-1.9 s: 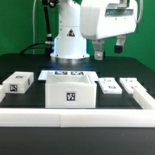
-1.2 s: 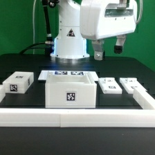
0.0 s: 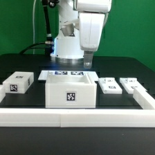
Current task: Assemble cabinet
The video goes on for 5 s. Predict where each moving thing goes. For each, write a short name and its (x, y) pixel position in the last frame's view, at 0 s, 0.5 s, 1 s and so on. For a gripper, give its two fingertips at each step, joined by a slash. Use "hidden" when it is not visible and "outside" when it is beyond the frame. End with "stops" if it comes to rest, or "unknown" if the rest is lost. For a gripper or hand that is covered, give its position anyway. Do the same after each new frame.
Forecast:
white cabinet body: (70, 89) (70, 89) (70, 89) (70, 89) (70, 89) (72, 88) (65, 87) (66, 90) (79, 93) (98, 95) (116, 96)
gripper: (88, 66)/(87, 59) (86, 67)/(85, 60) (83, 70)/(81, 62) (80, 78)/(79, 68) (78, 84)/(78, 73) (78, 80)/(78, 77) (78, 79)/(78, 78) (78, 79)/(78, 78) (94, 87)/(94, 86) (119, 89)/(118, 88) (127, 87)/(127, 86)

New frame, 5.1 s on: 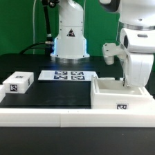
white cabinet door with handle: (133, 85) (133, 85) (133, 85) (133, 85) (133, 85) (133, 85) (133, 85) (133, 85) (133, 85) (133, 85) (132, 80)
gripper: (127, 87)/(127, 86) (127, 88)/(125, 85) (128, 93)/(124, 81) (126, 85)/(121, 72) (125, 75)/(121, 65) (125, 76)/(121, 66) (134, 78)/(128, 69) (135, 86)/(129, 76) (132, 84)/(130, 79) (132, 82)/(131, 81) (130, 76)/(130, 76)

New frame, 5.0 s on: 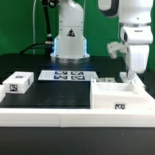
white cabinet door with handle: (132, 80) (123, 70) (122, 72) (122, 73) (121, 73) (121, 73) (120, 75) (121, 75) (124, 80) (126, 83) (127, 86)
gripper: (130, 76)/(130, 76) (121, 67)/(120, 66) (120, 68)/(120, 68) (120, 70)/(119, 69) (119, 69)/(119, 68) (119, 69)/(119, 69) (119, 71)/(118, 70) (119, 71)/(119, 71) (123, 76)/(123, 75) (124, 79)/(124, 78) (125, 81)/(125, 80)

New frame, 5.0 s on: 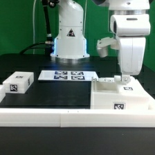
gripper: (125, 81)/(125, 80) (126, 85)/(126, 84) (127, 88)/(125, 82) (128, 91)/(124, 79) (124, 71)/(120, 63) (122, 72)/(118, 64) (115, 69)/(112, 63) (110, 75)/(108, 68) (110, 82)/(108, 73) (109, 85)/(108, 77) (108, 82)/(108, 80)

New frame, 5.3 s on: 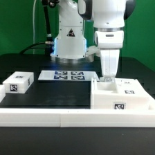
white cabinet body: (118, 98) (118, 98) (118, 98) (119, 98) (120, 98) (121, 99) (121, 99) (122, 99) stops
white cabinet door with handle: (129, 89) (129, 89) (129, 89) (130, 89) (131, 89) (132, 89) (132, 89) (133, 89) (133, 89) stops
white cabinet door with handle: (110, 85) (107, 79) (105, 73) (104, 73) (103, 75) (103, 76) (103, 77) (105, 79) (107, 81) (110, 85) (112, 88)
gripper: (108, 81)/(108, 80) (107, 78)/(107, 77) (104, 67)/(104, 66) (101, 68)/(101, 67) (103, 70)/(103, 70) (100, 71)/(100, 71) (100, 72)/(100, 71) (103, 75)/(103, 74) (104, 77)/(104, 76) (105, 79)/(104, 78) (109, 85)/(108, 84)

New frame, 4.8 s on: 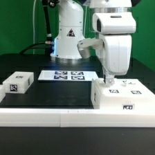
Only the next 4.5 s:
gripper: (108, 83)/(108, 82) (109, 85)/(108, 84) (111, 89)/(106, 80) (110, 90)/(105, 79) (103, 72)/(114, 67) (102, 71)/(116, 67) (100, 72)/(126, 69) (99, 74)/(129, 71) (102, 79)/(131, 78) (100, 81)/(130, 79)

